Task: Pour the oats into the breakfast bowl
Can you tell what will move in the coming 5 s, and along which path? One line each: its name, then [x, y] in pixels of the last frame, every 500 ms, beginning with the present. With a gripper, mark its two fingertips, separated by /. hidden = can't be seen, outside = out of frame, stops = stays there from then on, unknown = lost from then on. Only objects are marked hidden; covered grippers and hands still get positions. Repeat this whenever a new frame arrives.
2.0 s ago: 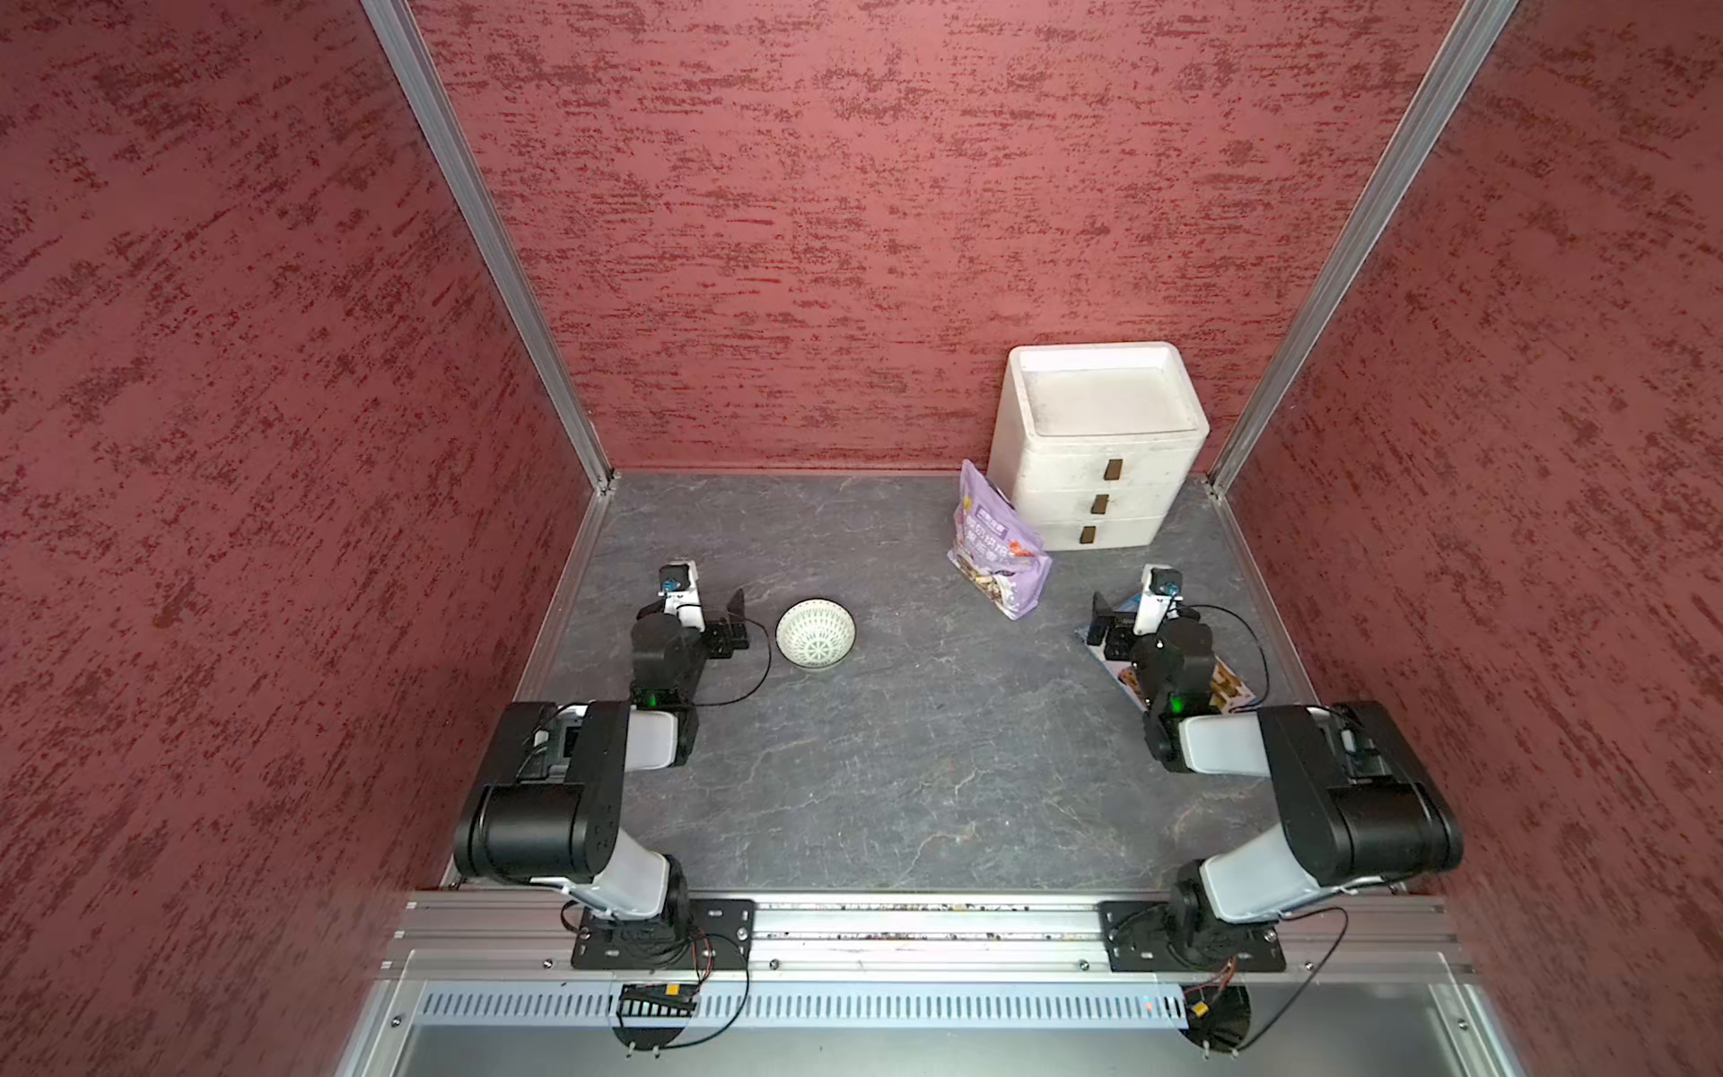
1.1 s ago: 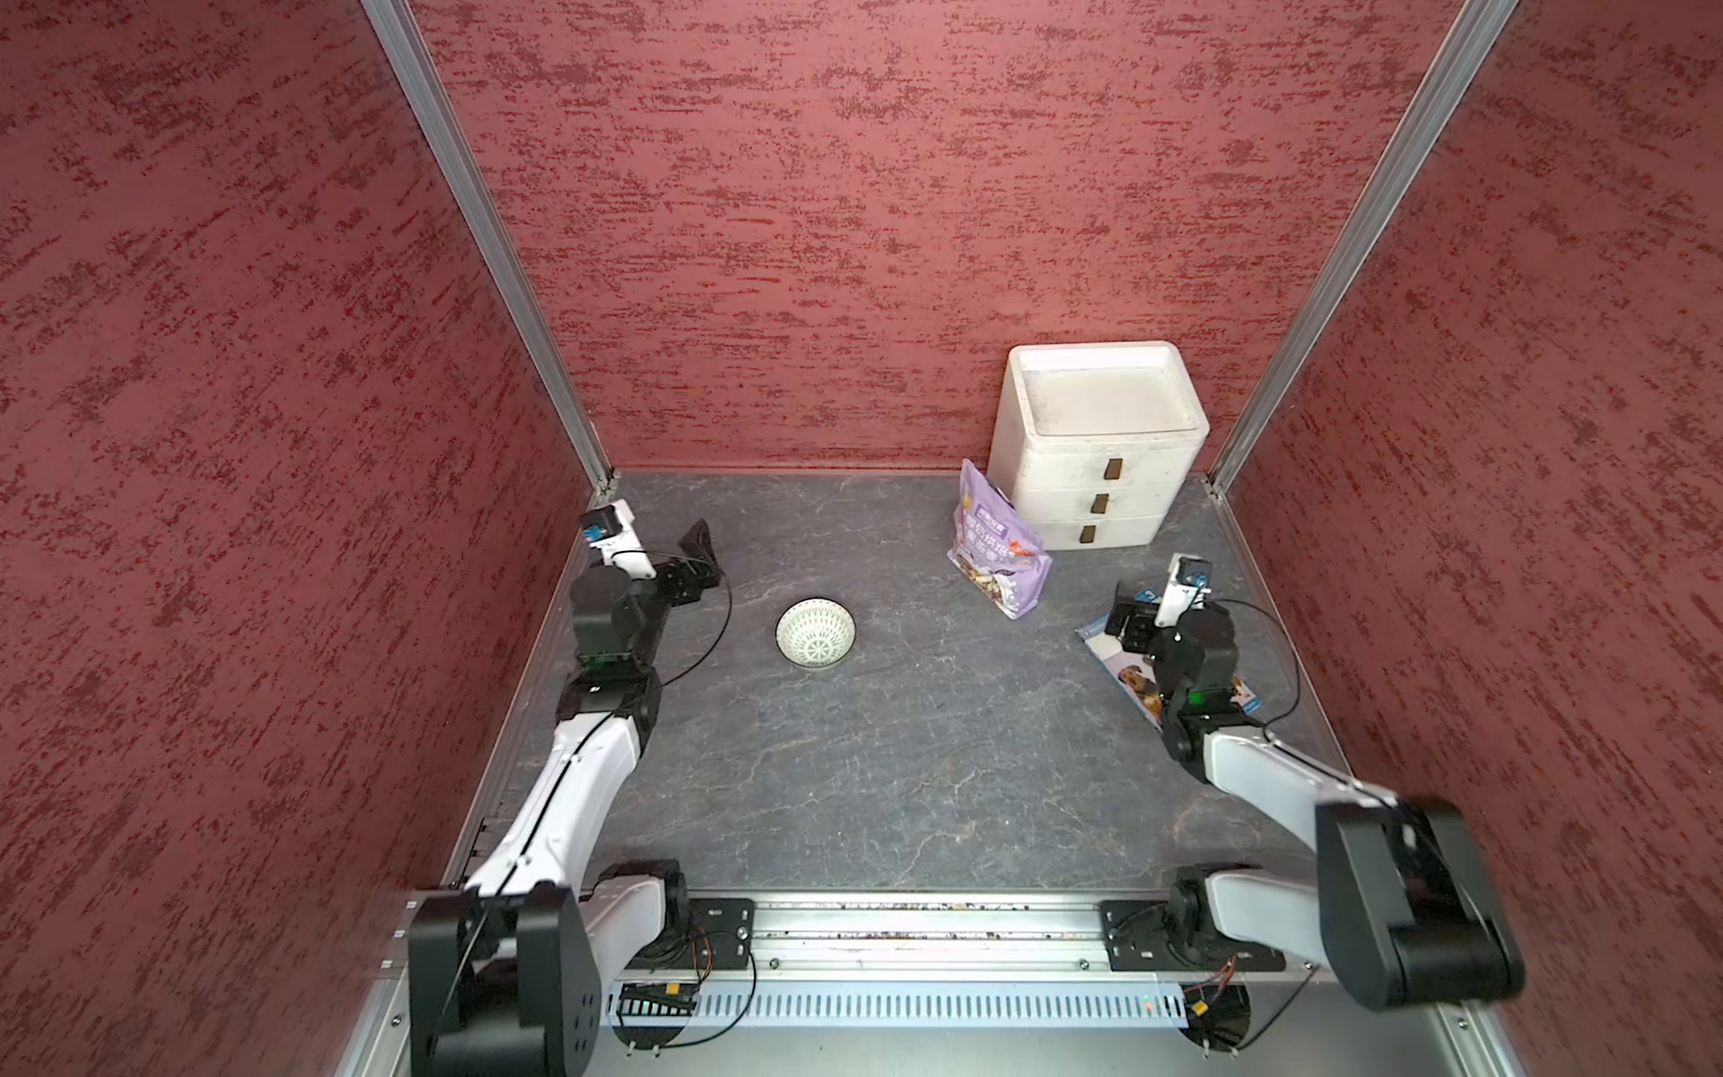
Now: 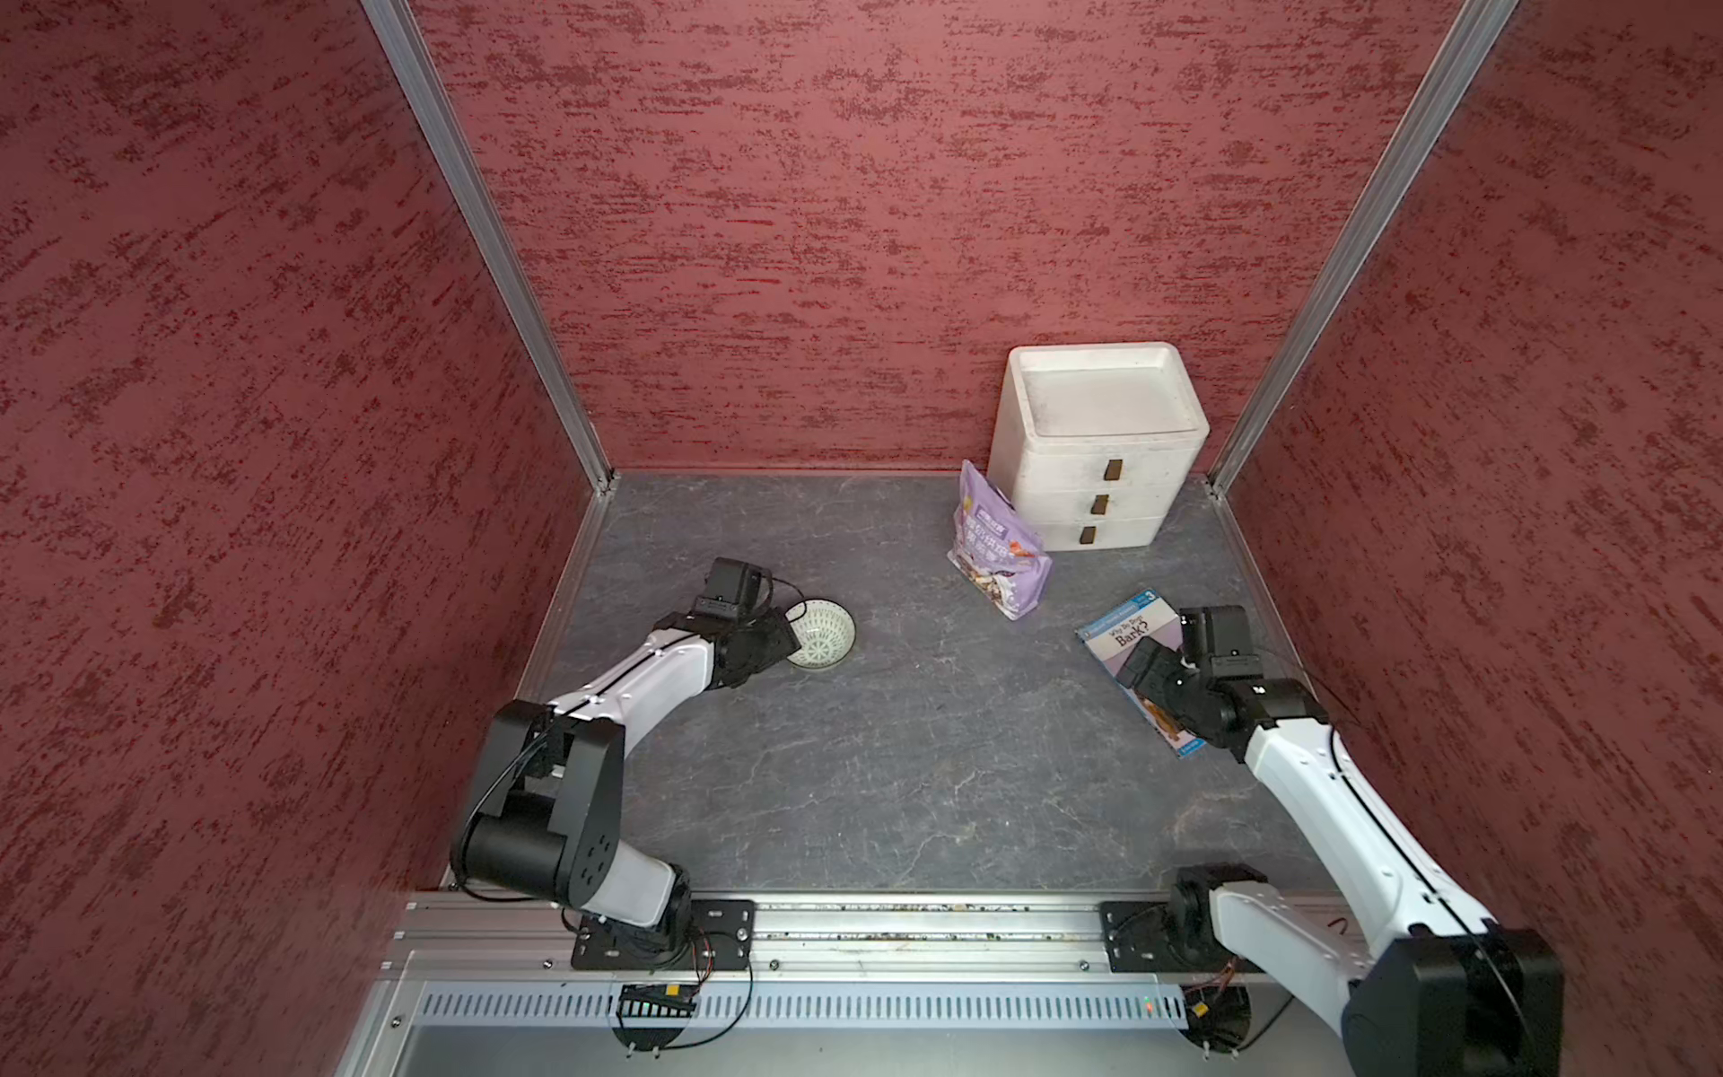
white patterned bowl: [816, 633] [843, 660] [876, 699] [887, 740] [888, 754] stops
purple oats bag: [996, 547] [996, 547] [996, 547] [996, 547] [996, 547] [996, 547] [996, 547] [996, 547] [988, 540] [988, 550] [1006, 629]
robot's left gripper: [756, 659]/[792, 638] [783, 654]/[784, 653] [838, 705]/[841, 705] [845, 772]/[848, 772] [850, 761]/[855, 761] [817, 742]/[866, 732] [798, 734]/[857, 722] stops
robot's right gripper: [1127, 663]/[1189, 702] [1126, 674]/[1187, 713] [1125, 671]/[1187, 709] [1130, 663]/[1193, 700] [1122, 658]/[1184, 690] [1075, 600]/[1138, 608] [1011, 571]/[1067, 553] [988, 531]/[1035, 508] [974, 501]/[1000, 487] [987, 496]/[989, 495] [1017, 567]/[1019, 566]

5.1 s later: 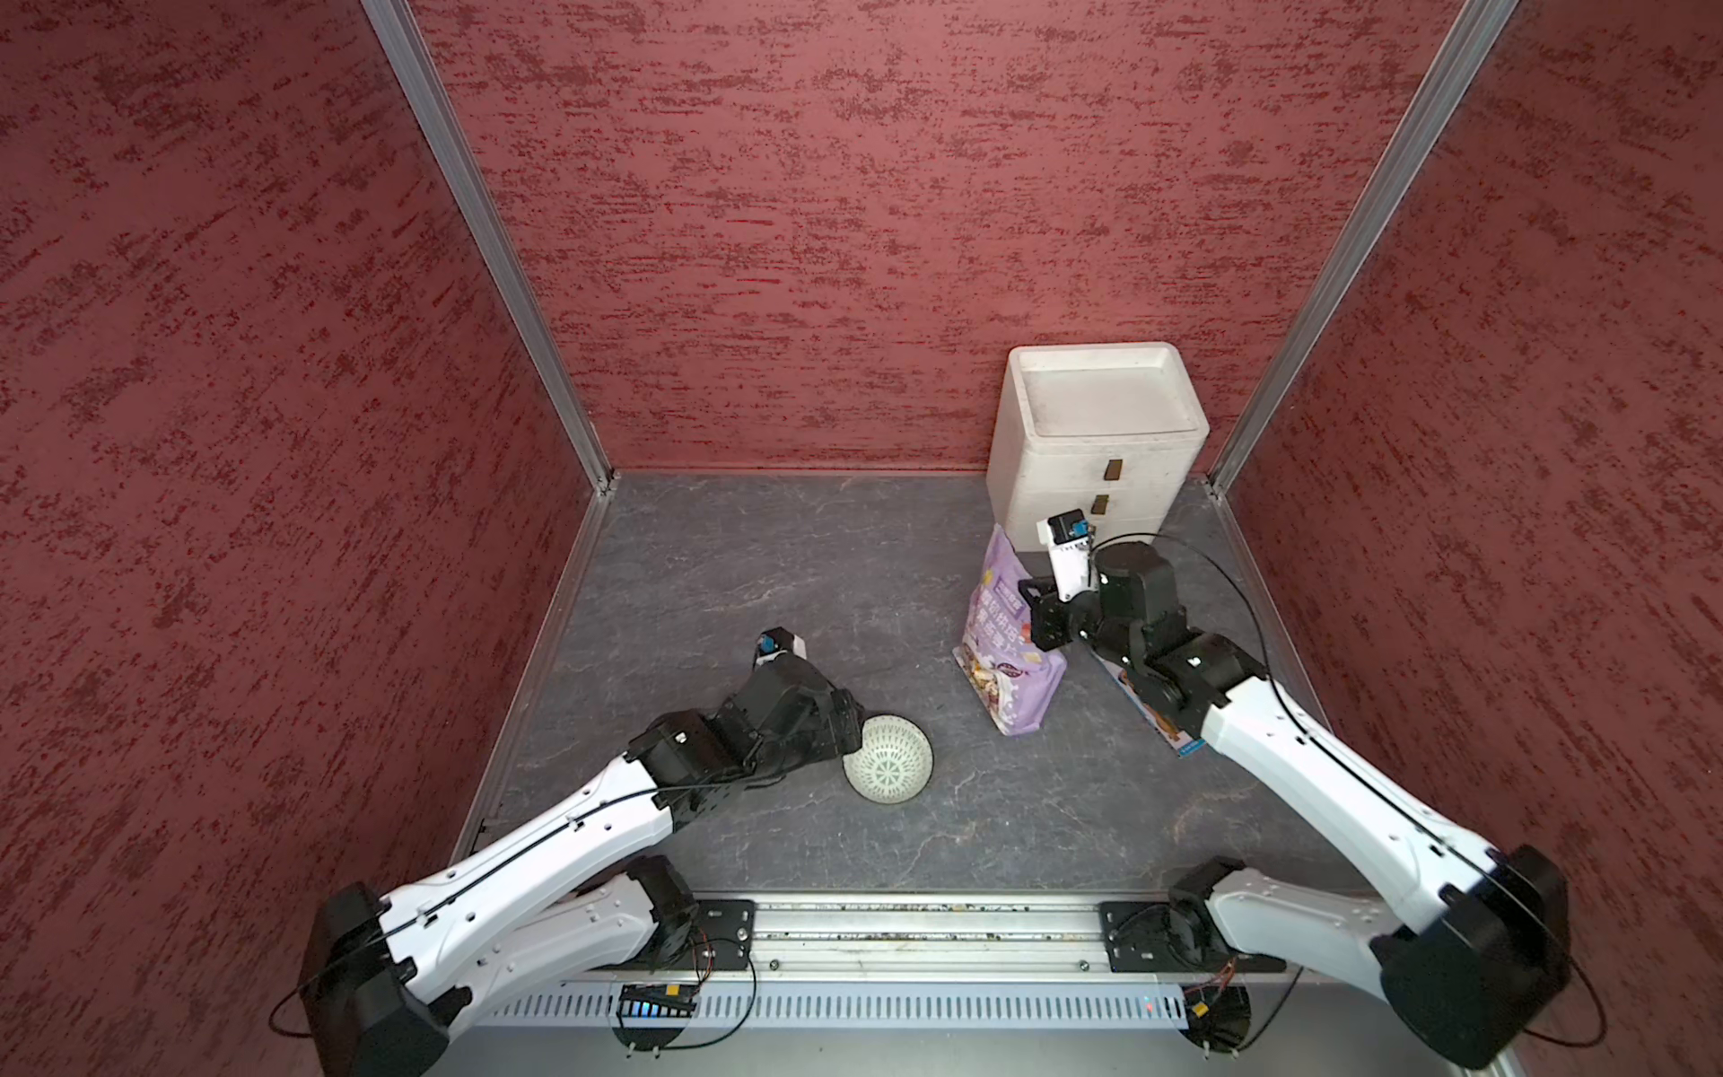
purple oats bag: [1010, 644] [1022, 693] [1018, 712] [1018, 718] [1021, 722] [1023, 722] [1023, 720] [1022, 706] [1016, 690] [1013, 685] [1010, 676]
robot's left gripper: [807, 727]/[862, 714] [866, 713]/[915, 702] [953, 689]/[987, 682] [984, 643]/[1012, 638] [984, 647]/[1010, 642] [994, 654]/[1013, 650] [1004, 663]/[1013, 660] [994, 632]/[994, 632] [983, 624]/[983, 624] [977, 634]/[1006, 630] [984, 638]/[985, 638]
robot's right gripper: [1023, 582]/[1025, 581] [1020, 668]/[1023, 667] [1006, 686]/[1010, 685] [1015, 711]/[1053, 705] [1030, 654]/[1072, 653] [1020, 654]/[1050, 654] [1023, 666]/[1037, 666] [1070, 633]/[1072, 633] [1054, 611]/[1056, 611] [1018, 622]/[1031, 620] [1026, 624]/[1028, 624]

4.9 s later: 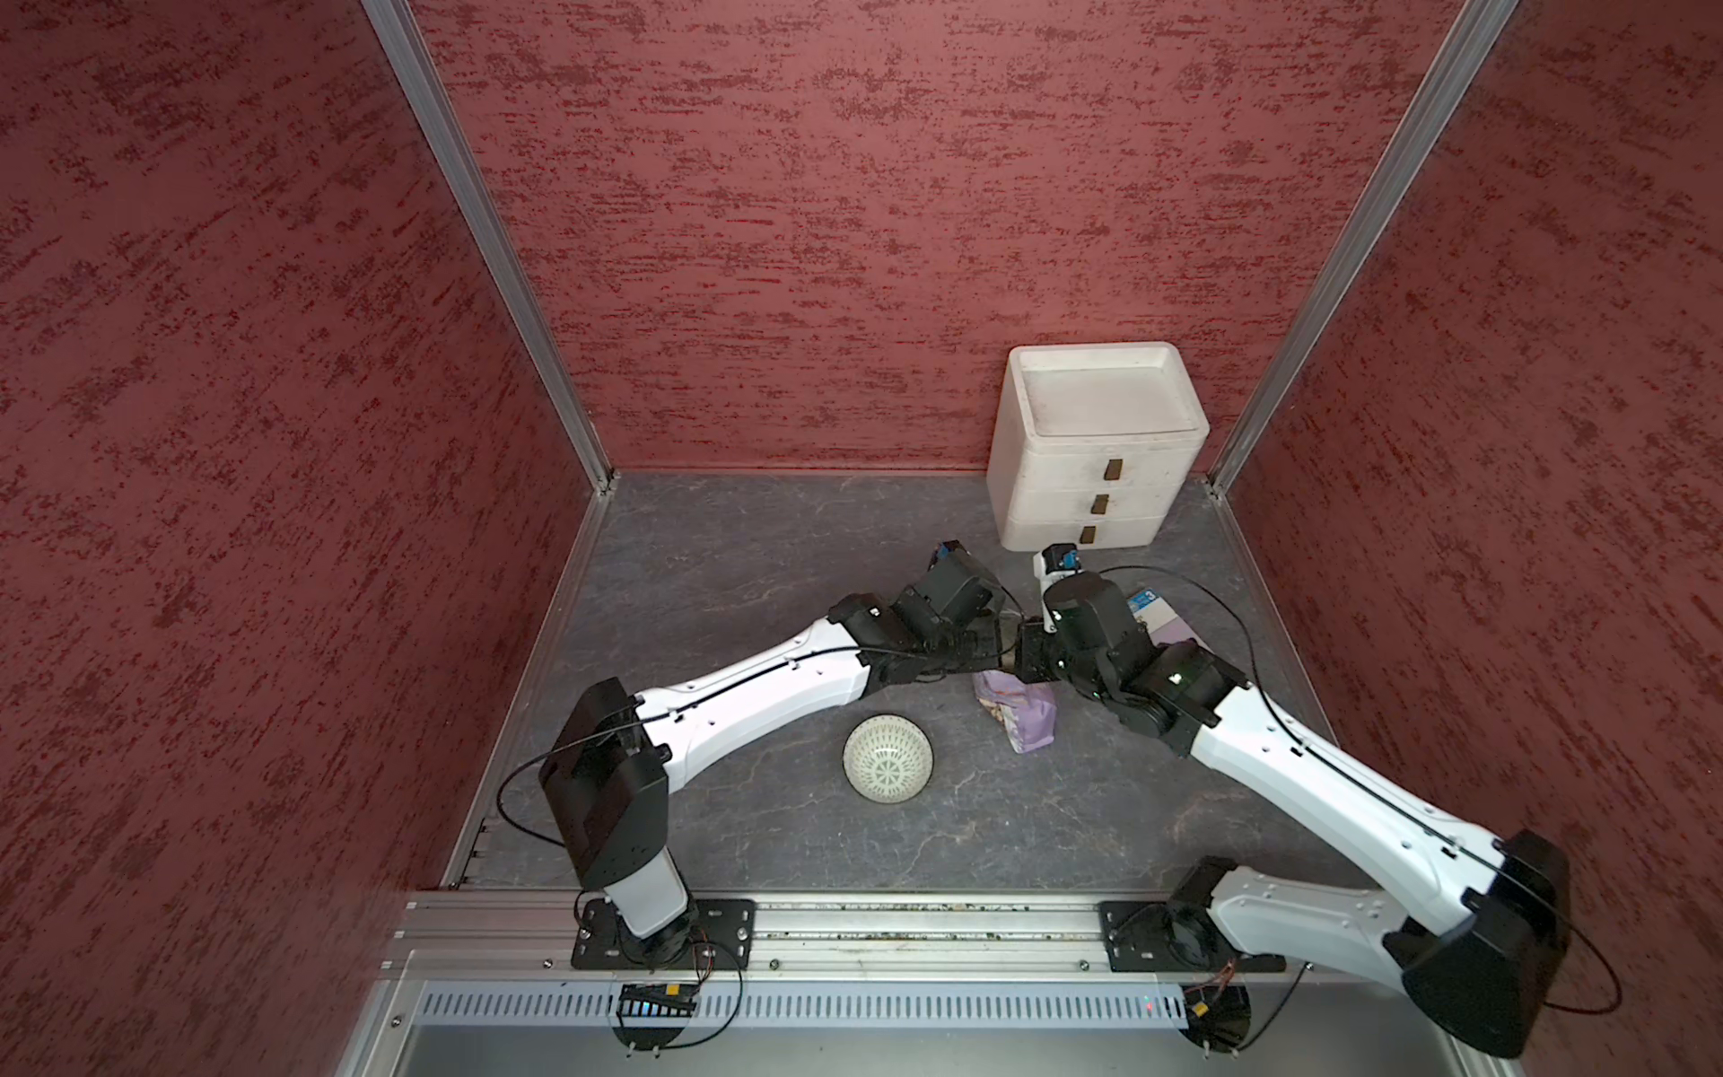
purple oats bag: [1015, 687] [988, 635] [977, 633] [971, 633] [966, 627] [958, 625] [953, 622] [950, 622] [964, 622] [942, 619] [948, 619]
robot's left gripper: [988, 642]/[988, 642] [980, 594]/[981, 594] [957, 591]/[958, 591] [946, 593]/[947, 593] [945, 593]/[946, 593] [942, 593]/[943, 593] [940, 595]/[941, 595] [934, 592]/[935, 591] [930, 585]/[931, 584] [894, 550]/[911, 542] [861, 557]/[888, 545]
robot's right gripper: [1022, 627]/[1024, 626] [1035, 572]/[1038, 571] [1013, 574]/[1023, 572] [1015, 627]/[1070, 621] [960, 698]/[1011, 681] [947, 677]/[999, 658] [937, 656]/[989, 639] [952, 641]/[969, 636] [965, 647]/[985, 640] [973, 662]/[993, 652] [991, 662]/[1012, 650]

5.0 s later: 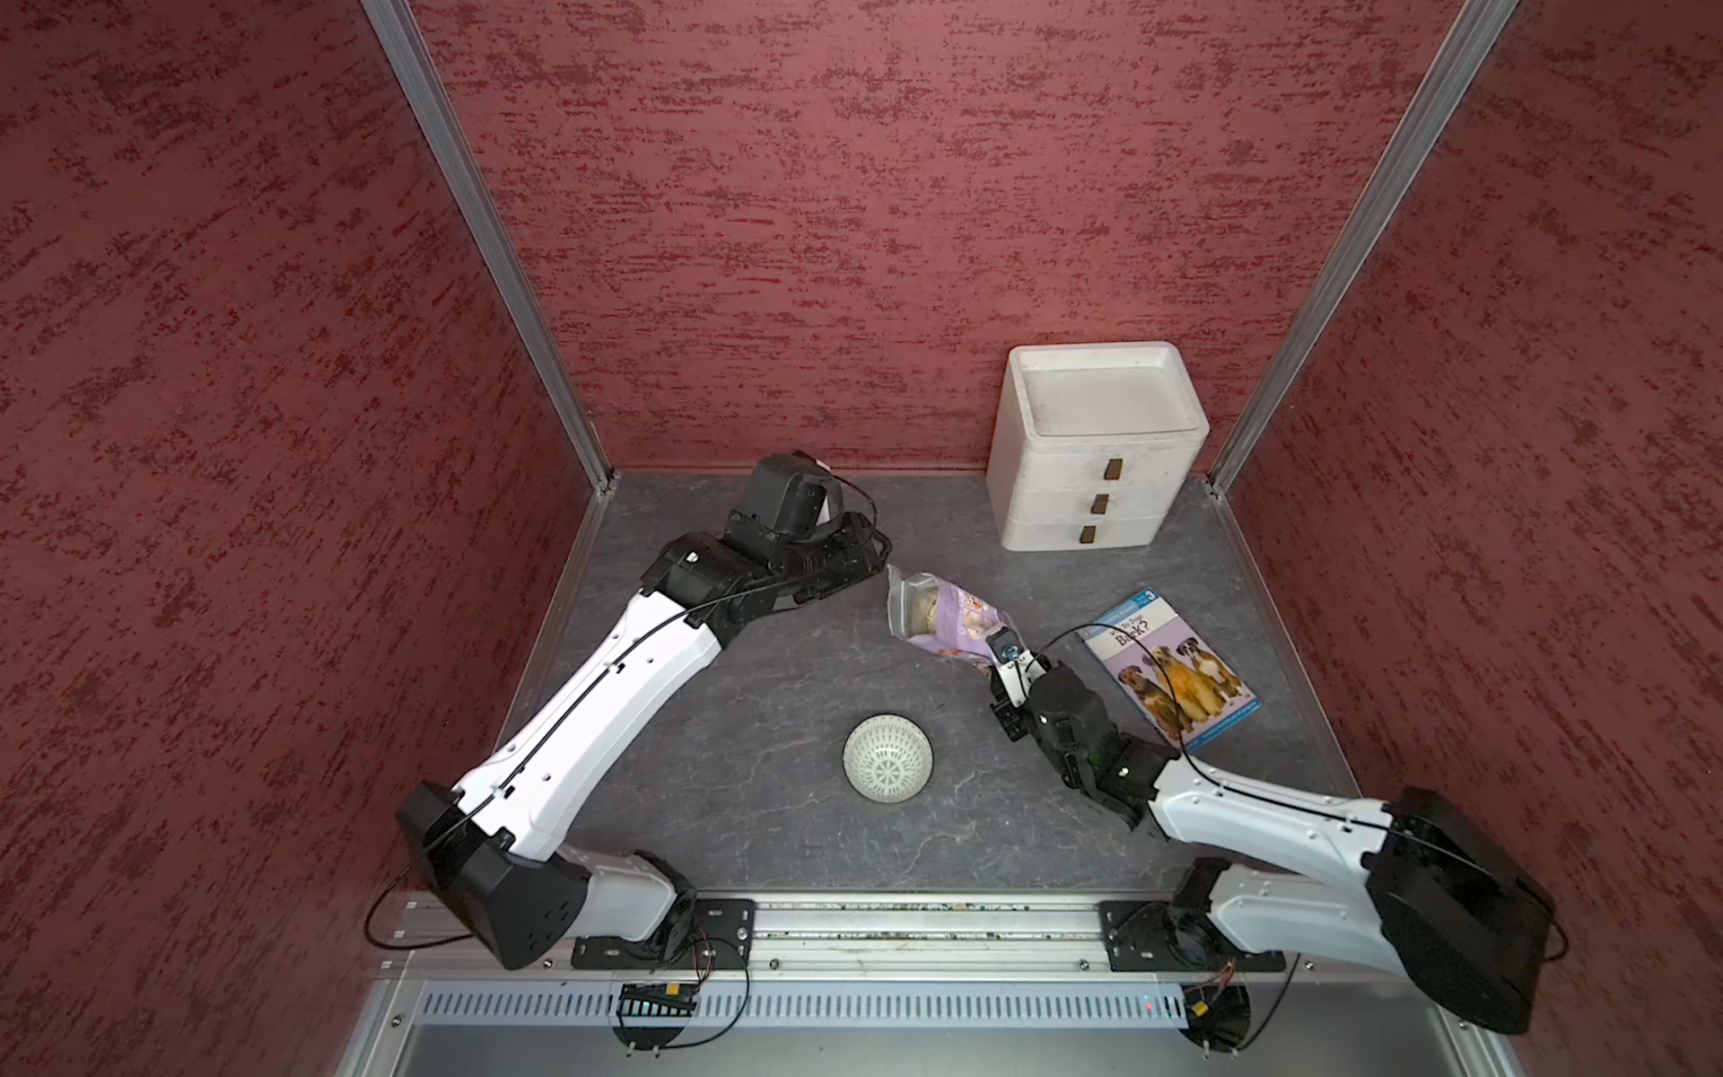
purple oats bag: [948, 619] [950, 603] [962, 646] [980, 674] [983, 689] [977, 688] stops
robot's left gripper: [861, 557]/[888, 545] [810, 605]/[853, 589] [821, 641]/[860, 623] [858, 681]/[896, 665] [865, 704]/[900, 686] [869, 708]/[901, 691] [873, 716]/[898, 702] stops
robot's right gripper: [991, 663]/[1012, 650] [1005, 642]/[1025, 626] [1019, 668]/[1033, 647] [1034, 695]/[1044, 674] [1032, 703]/[1040, 682] [1024, 698]/[1031, 678] [1017, 698]/[1022, 678] [1011, 689]/[1015, 670] stops

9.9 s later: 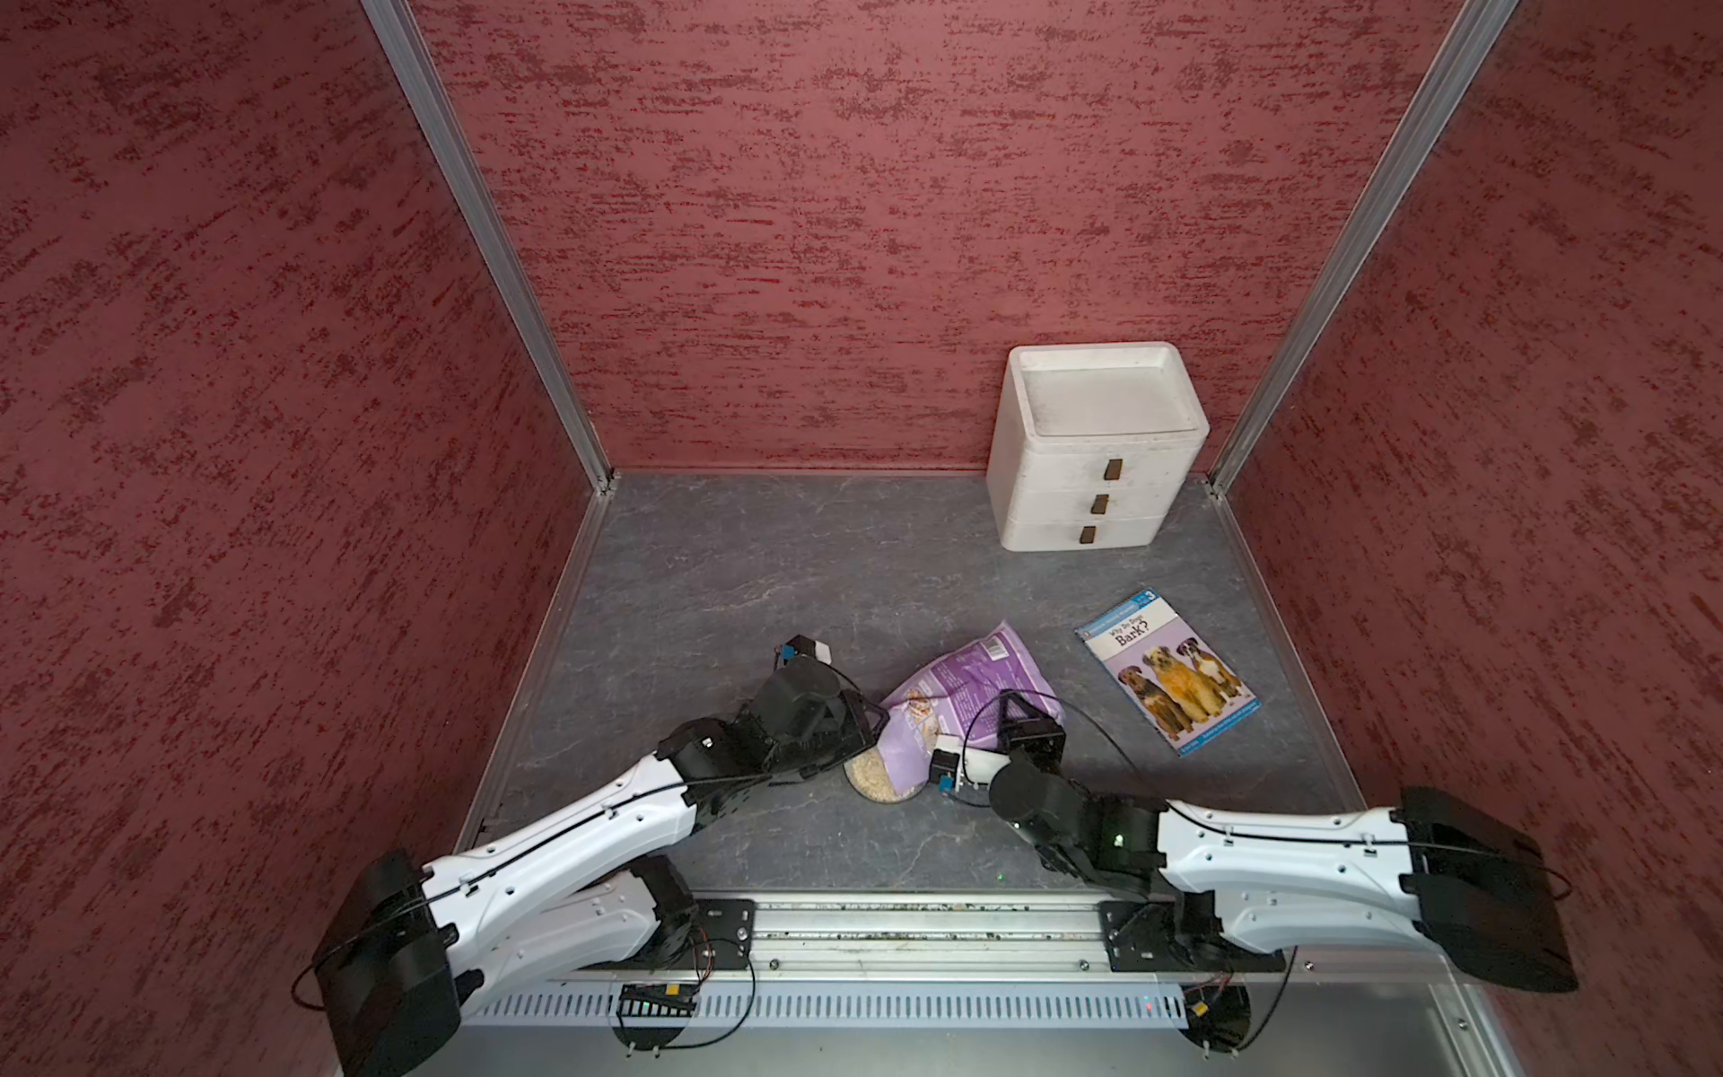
robot's left gripper: [869, 726]/[887, 716] [864, 711]/[882, 700] [852, 707]/[869, 696] [846, 704]/[864, 693] [833, 698]/[851, 687] [830, 699]/[849, 687] [848, 704]/[866, 693] [870, 709]/[888, 698] stops

